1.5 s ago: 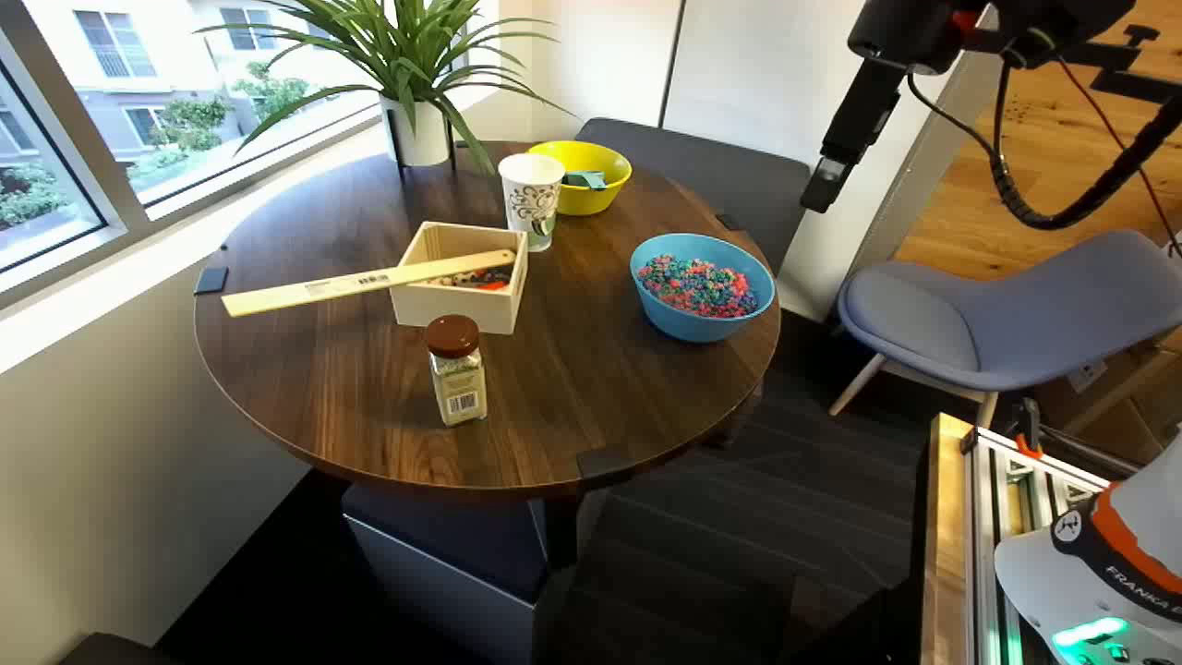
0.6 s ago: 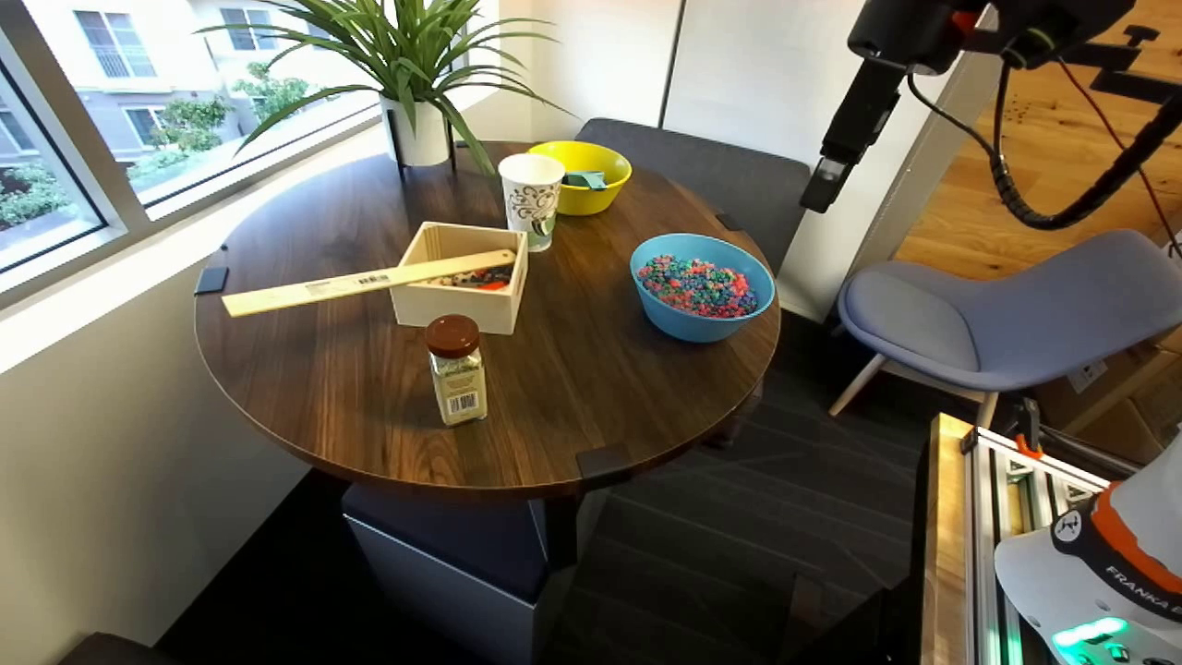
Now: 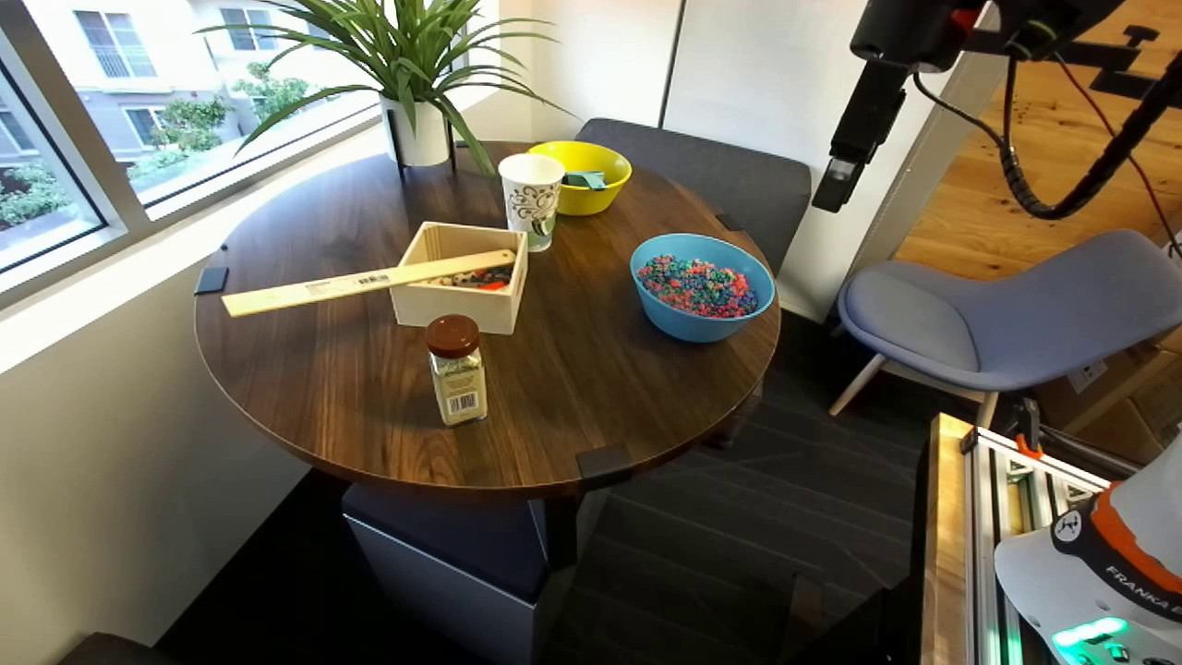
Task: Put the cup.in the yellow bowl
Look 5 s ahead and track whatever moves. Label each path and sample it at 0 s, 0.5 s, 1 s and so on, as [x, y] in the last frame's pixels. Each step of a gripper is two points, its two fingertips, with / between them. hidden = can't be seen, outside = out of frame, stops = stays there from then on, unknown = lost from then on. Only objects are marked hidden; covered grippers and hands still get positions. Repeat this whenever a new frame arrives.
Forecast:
gripper: [834, 202]/[825, 211] [832, 201]/[818, 209] [820, 169]/[788, 168] [791, 87]/[740, 83] [718, 87]/[666, 87] [704, 80]/[652, 78] [662, 108]/[609, 105] [631, 158]/[577, 162] [623, 153]/[567, 156] [612, 161]/[558, 166] [597, 177]/[561, 182]

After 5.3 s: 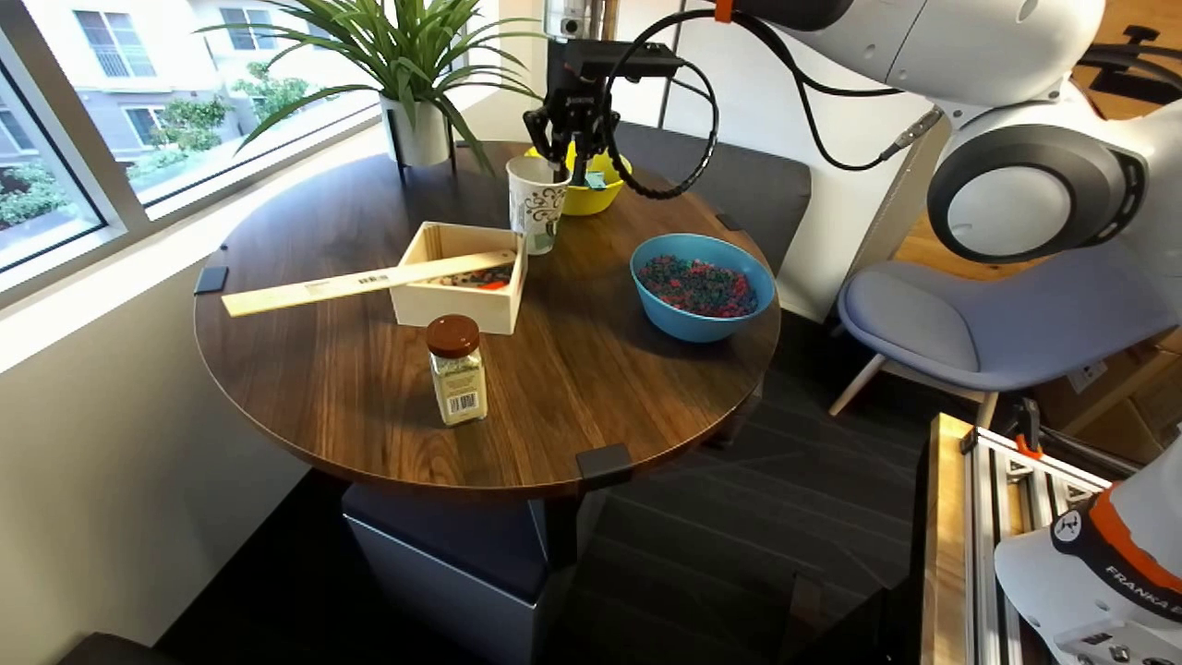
patterned paper cup: [537, 205] [524, 191] [505, 108] [498, 46] [545, 61] [577, 81] [592, 98] [584, 109] [582, 120] [587, 133] [592, 146]
light blue scoop: [582, 181] [582, 181] [582, 181] [582, 181] [582, 181] [582, 181] [582, 181] [582, 181] [589, 178] [599, 174] [610, 170]
gripper: [579, 184]/[560, 187] [550, 173]/[549, 173] [536, 95]/[534, 95] [534, 24]/[531, 23] [581, 47]/[579, 46] [611, 67]/[609, 66] [628, 88]/[626, 87] [612, 97]/[610, 96] [597, 121]/[595, 120] [599, 139]/[597, 139] [619, 138]/[617, 138]

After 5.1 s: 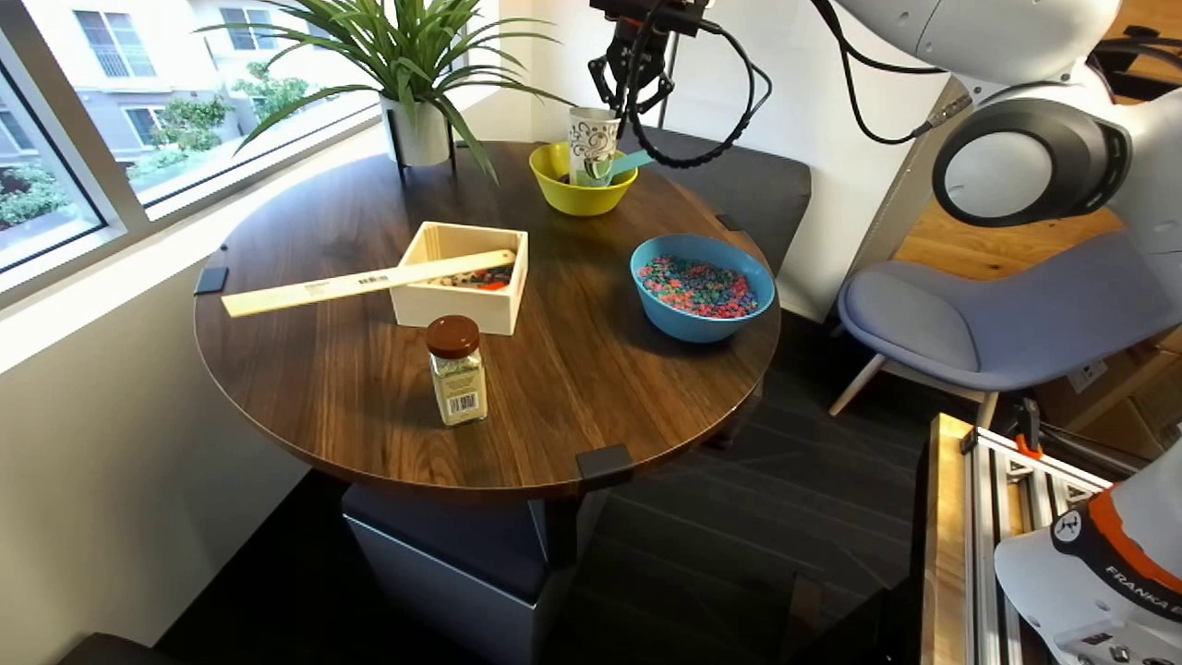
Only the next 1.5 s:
gripper: [619, 138]/[618, 137] [613, 138]/[609, 137] [628, 136]/[593, 125] [642, 78]/[585, 53]

